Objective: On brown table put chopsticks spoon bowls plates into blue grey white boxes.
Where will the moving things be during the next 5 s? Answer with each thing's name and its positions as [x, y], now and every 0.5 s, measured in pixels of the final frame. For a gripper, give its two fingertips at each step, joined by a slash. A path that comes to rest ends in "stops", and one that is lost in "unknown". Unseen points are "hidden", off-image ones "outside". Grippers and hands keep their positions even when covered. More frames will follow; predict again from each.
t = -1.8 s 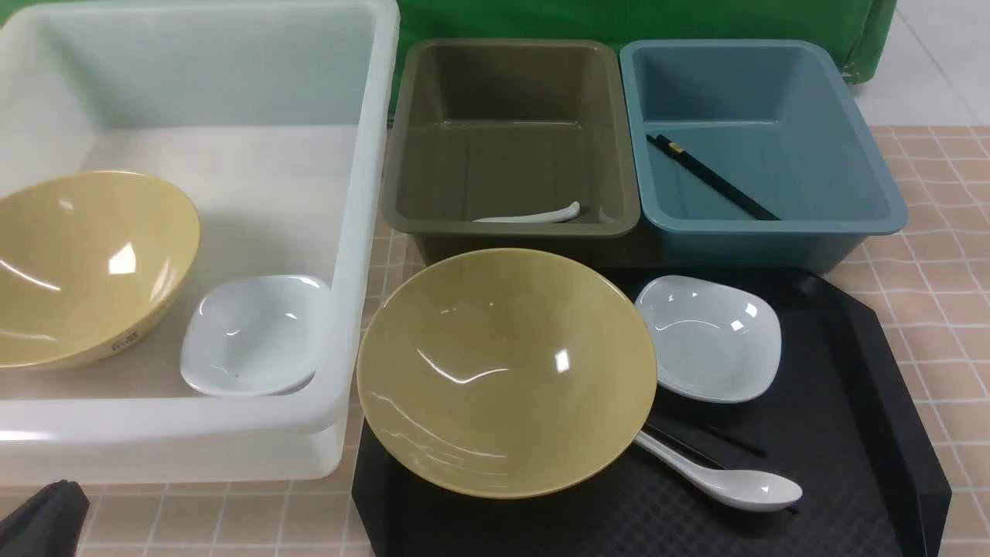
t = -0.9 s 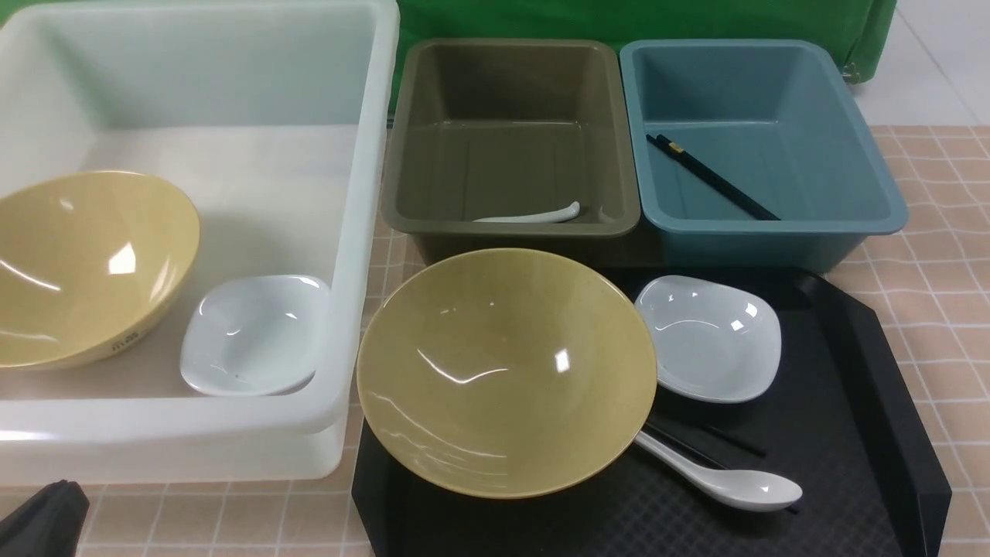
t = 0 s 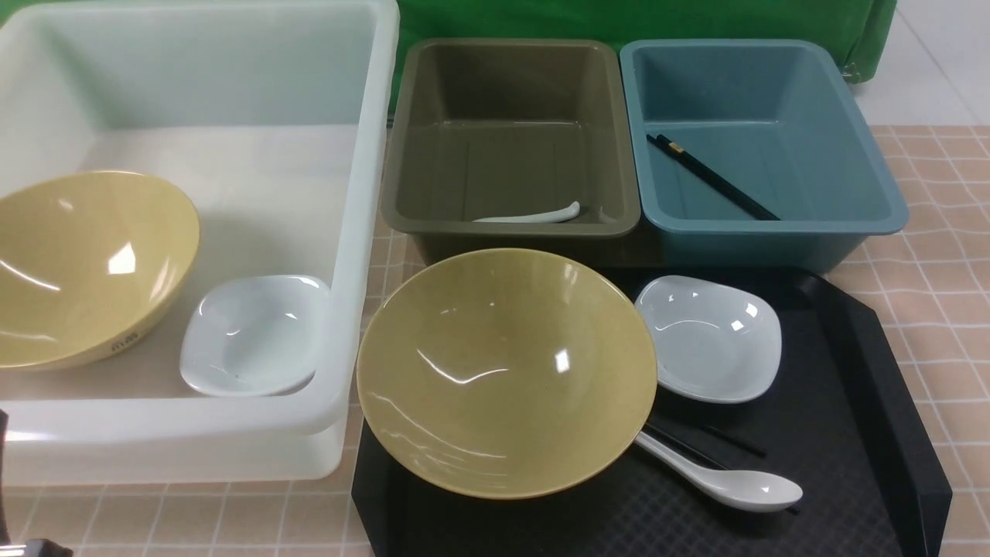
large yellow bowl: [507, 373] [507, 373] [507, 373] [507, 373] [507, 373] [512, 375] [540, 385] [585, 398] [585, 398] [605, 394] [609, 358]
white soup spoon: [721, 477] [721, 477] [721, 477] [721, 477] [721, 477] [722, 477] [733, 484] [761, 504] [769, 507] [764, 506] [758, 502]
small white dish: [707, 339] [707, 339] [707, 339] [707, 339] [707, 339] [707, 339] [709, 338] [718, 336] [718, 336] [727, 330] [731, 326]
black chopstick with gold band: [671, 436] [671, 436] [671, 436] [671, 436] [671, 436] [671, 436] [672, 436] [674, 433] [674, 433] [681, 424] [684, 417]
robot's left gripper: outside outside outside outside [425, 212]/[425, 212] [559, 336]/[559, 336] [692, 418]/[693, 419] [627, 303]/[628, 304] [482, 261]/[523, 286] [498, 328]/[522, 341] [529, 303]/[532, 304]
robot's right gripper: outside outside outside outside [962, 369]/[967, 367] [896, 365]/[901, 362] [895, 359]/[900, 356] [894, 355]/[900, 352] stops

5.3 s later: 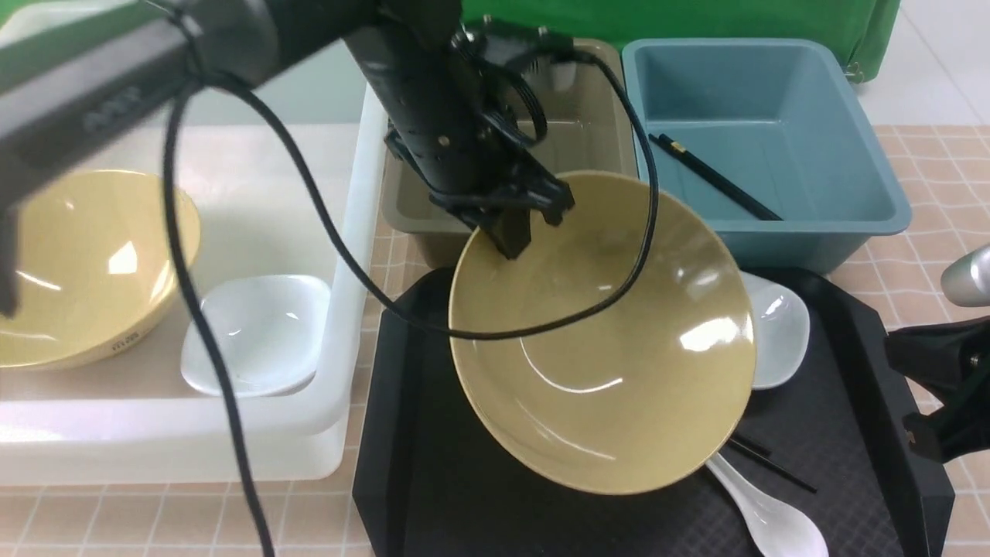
large yellow bowl: [603, 333] [436, 164] [68, 121] [74, 252] [55, 266] stops
white soup spoon: [756, 498] [756, 498] [756, 498] [756, 498] [756, 498] [750, 500] [733, 504] [713, 486] [684, 381] [647, 136] [562, 165]
robot's left gripper: [516, 238]/[518, 239] [275, 34]/[277, 34] outside outside outside [166, 291]/[174, 292] [148, 337]/[148, 337] [136, 323]/[136, 323] [137, 324]/[137, 324] [143, 331]/[143, 331] [146, 331]/[146, 331]
robot's right gripper: [893, 352]/[903, 347] [892, 352]/[903, 347] [854, 364]/[865, 358] [845, 375]/[858, 368] [844, 387]/[858, 379] [796, 461]/[825, 442] [740, 507]/[779, 477] [727, 520]/[734, 514] [687, 383]/[692, 378] [659, 98]/[666, 94] [580, 168]/[604, 153]

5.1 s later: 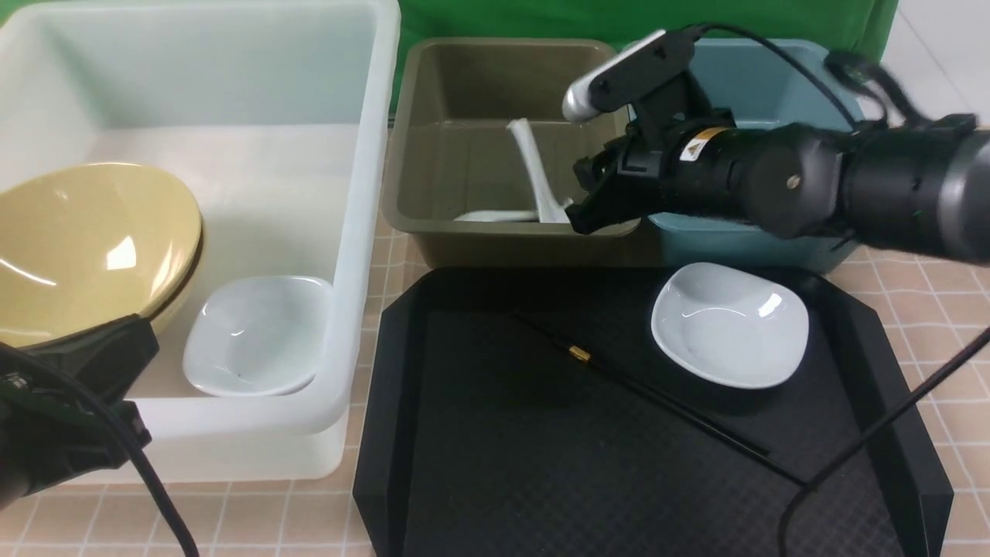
white soup spoon: [543, 186] [566, 198] [568, 198] [569, 198] [569, 198] [569, 198] [569, 198] hidden [569, 198] stops
small white dish: [730, 326] [730, 326] [724, 330] [719, 336] [710, 147] [407, 209] [228, 283] [243, 333] [258, 327] stops
robot's left gripper: [145, 331]/[145, 331] [76, 324]/[76, 324] [56, 318]/[56, 318] outside outside outside outside outside outside outside outside
robot's right gripper: [581, 175]/[612, 156] [789, 319]/[832, 321] [772, 343]/[811, 356] [773, 321]/[779, 322] [762, 111]/[769, 108] [344, 118]/[349, 110] [271, 263]/[273, 253] [270, 298]/[284, 245] [512, 156]/[543, 116] [680, 407]/[706, 379] [624, 395]/[654, 366]

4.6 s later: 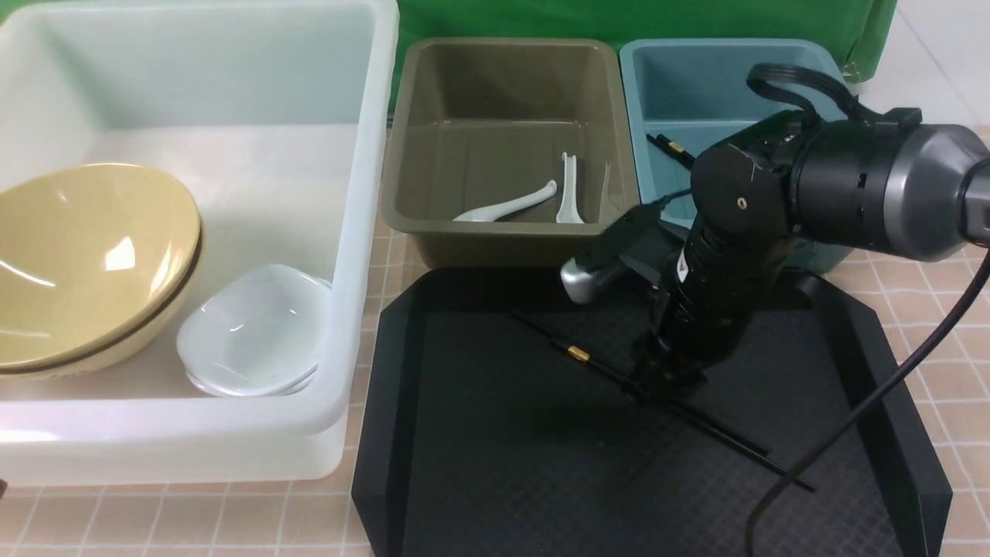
black chopstick with gold band: [684, 415] [684, 415] [665, 452] [664, 453] [662, 453] [657, 444] [622, 351] [671, 74] [669, 113] [666, 152] [665, 167]
plain black chopstick: [640, 384] [640, 384] [628, 410] [626, 412] [625, 415] [609, 418] [611, 401] stops
robot's right gripper: [656, 395]/[684, 366] [626, 399]/[651, 373] [615, 390]/[619, 386] [625, 392]/[628, 388] [603, 435]/[624, 406] [596, 427]/[603, 414] [565, 316]/[569, 310] outside [641, 107]/[671, 85] [590, 364]/[607, 335] [572, 394]/[582, 380]

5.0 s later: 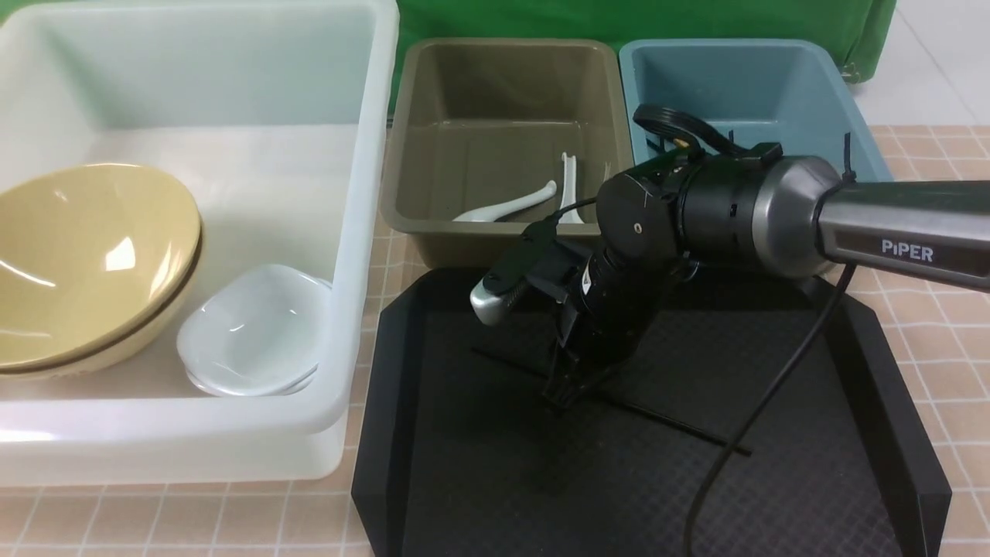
plain black chopstick: [611, 401] [631, 289] [713, 57] [717, 93] [719, 122] stops
robot's right gripper: [572, 394]/[582, 380] [577, 252]/[582, 246] outside outside outside [937, 419]/[942, 416] outside outside outside stops

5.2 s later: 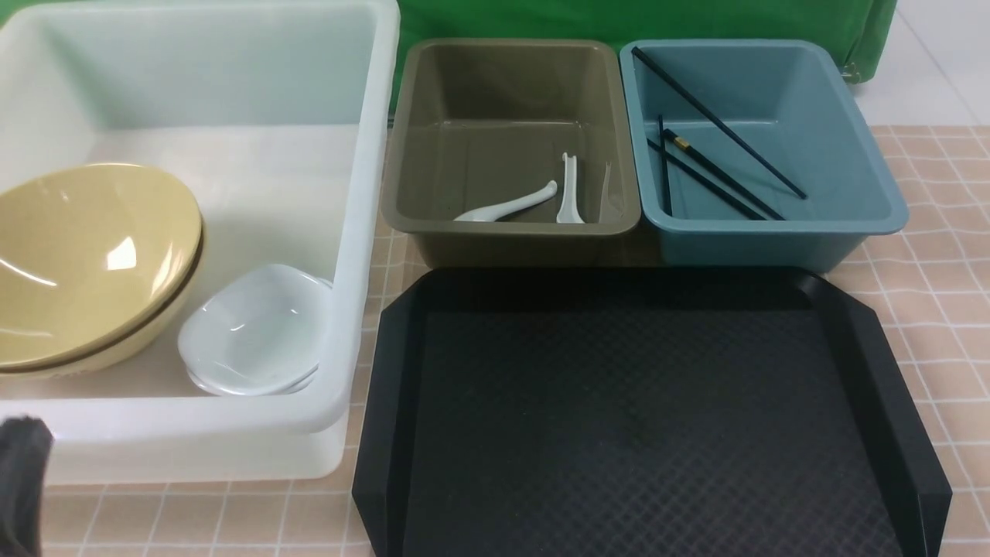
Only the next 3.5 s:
robot's left gripper: [33, 428]/[33, 428] [109, 500]/[109, 500] [88, 498]/[88, 498] stops

